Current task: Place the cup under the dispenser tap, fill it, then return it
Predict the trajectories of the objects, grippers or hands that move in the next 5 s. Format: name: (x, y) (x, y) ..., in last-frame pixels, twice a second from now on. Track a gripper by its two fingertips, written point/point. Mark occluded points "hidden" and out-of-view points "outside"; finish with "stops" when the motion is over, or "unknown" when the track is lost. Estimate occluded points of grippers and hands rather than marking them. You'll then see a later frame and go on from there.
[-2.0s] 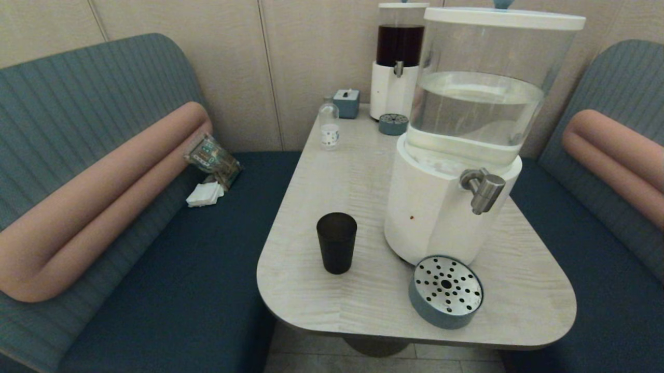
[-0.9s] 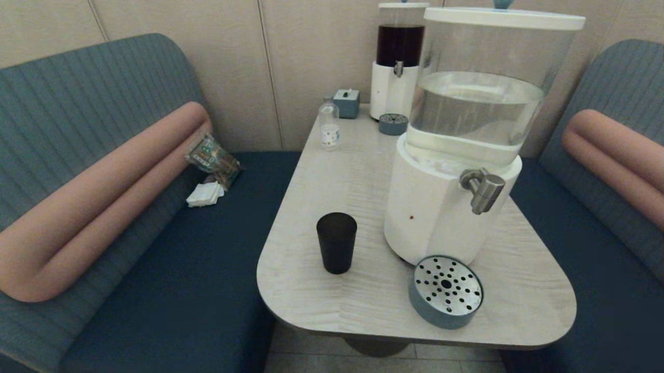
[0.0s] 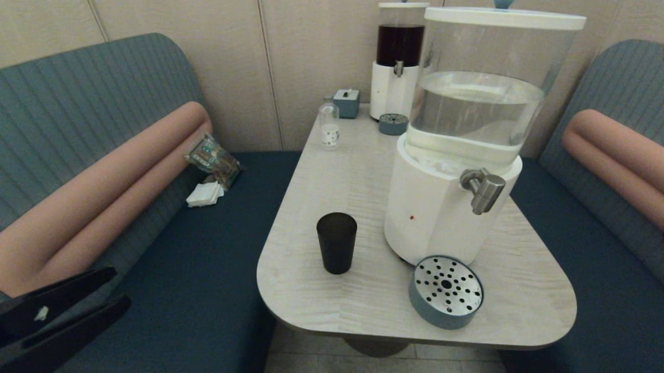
robot's left gripper: (111, 266)/(118, 291) (171, 264)/(187, 320) (227, 246)/(244, 292) (256, 234)/(269, 272) (269, 224)/(281, 257) (284, 234)/(292, 269) (299, 227)/(308, 260) (308, 223)/(318, 256) (321, 227)/(332, 261) (333, 222)/(347, 255) (339, 225)/(353, 254)

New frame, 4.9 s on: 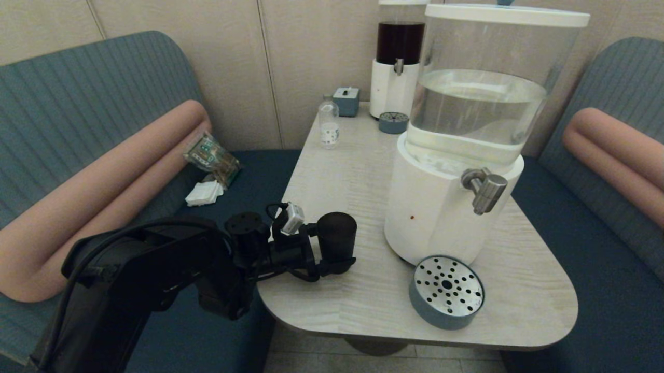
dark plastic cup: (336, 242) (335, 238) (344, 242) (394, 236) (428, 240) (435, 246) (444, 250) (448, 257) stops
robot's left gripper: (339, 224)/(353, 255) (343, 228)/(352, 248) (347, 232)/(356, 255) (406, 222)/(421, 253) (435, 228)/(452, 259) (440, 232)/(456, 261) (449, 237)/(465, 265) (452, 244)/(467, 271) (453, 246)/(467, 272) (452, 247)/(466, 273) (449, 245)/(468, 280)

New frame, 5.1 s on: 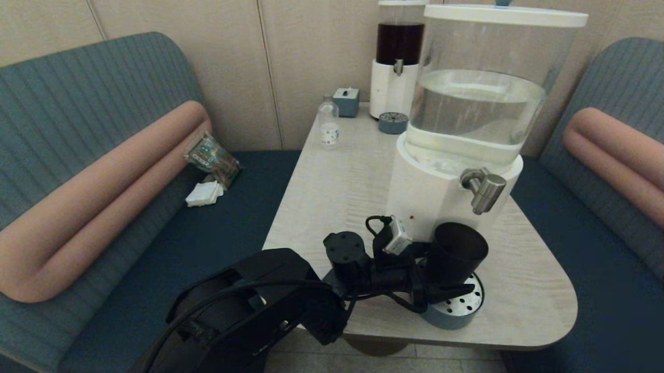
dark plastic cup: (453, 259) (454, 260) (454, 266) (454, 269) (454, 268) (456, 269) (459, 272) (467, 277) (470, 277) (465, 276) (465, 276)
robot's left gripper: (449, 244)/(469, 281) (447, 245)/(469, 287) (438, 257)/(462, 303) (436, 252)/(462, 301) (435, 249)/(460, 297) (434, 252)/(459, 301) (433, 253)/(459, 303) (443, 260)/(470, 314) (442, 260)/(469, 315) (427, 260)/(452, 311) (416, 260)/(440, 311)

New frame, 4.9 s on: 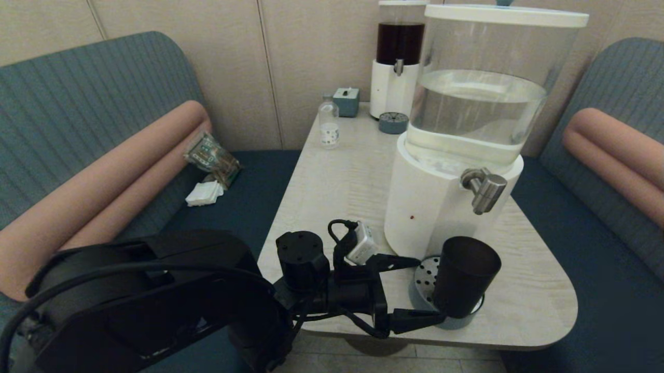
robot's left gripper: (417, 259)/(442, 309) (402, 271)/(426, 328) (405, 270)/(432, 338) (420, 275)/(451, 354) (467, 313)/(482, 347) (490, 342)/(491, 344) (490, 343)/(491, 345) (491, 338)/(492, 340) (490, 325)/(490, 326) (486, 324)/(487, 325) (482, 315)/(483, 316)

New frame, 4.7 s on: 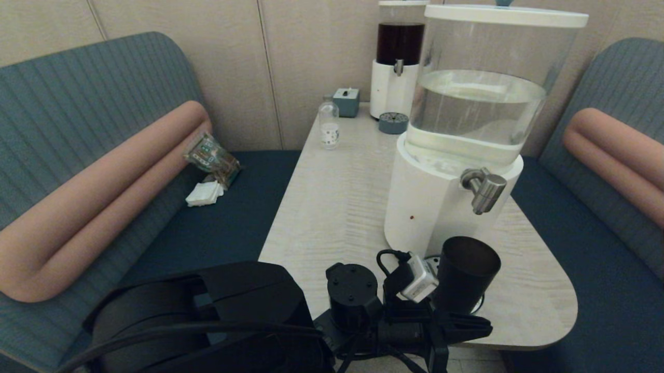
dark plastic cup: (465, 276) (465, 276) (465, 275) (464, 274) (463, 271) (461, 268) stops
robot's left gripper: (484, 319)/(485, 320) (480, 310)/(480, 311) (478, 306)/(479, 307) (474, 302)/(475, 303) (472, 299)/(473, 300) (472, 296)/(473, 297) (470, 294)/(471, 295) (467, 293)/(468, 294) (466, 296)/(467, 297) (473, 328)/(474, 329) (404, 265)/(405, 266)

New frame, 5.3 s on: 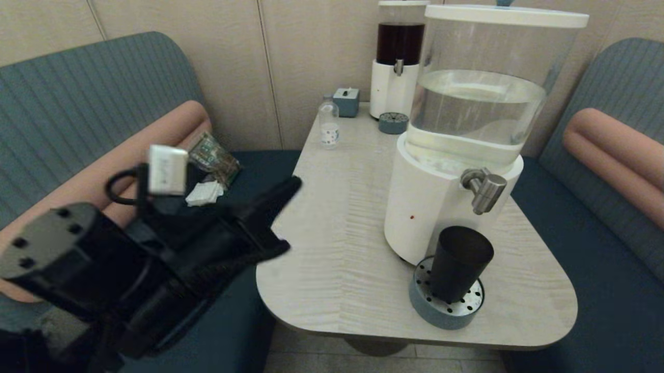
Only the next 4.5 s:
robot's left gripper: (295, 179)/(296, 179) outside outside outside outside outside outside stops

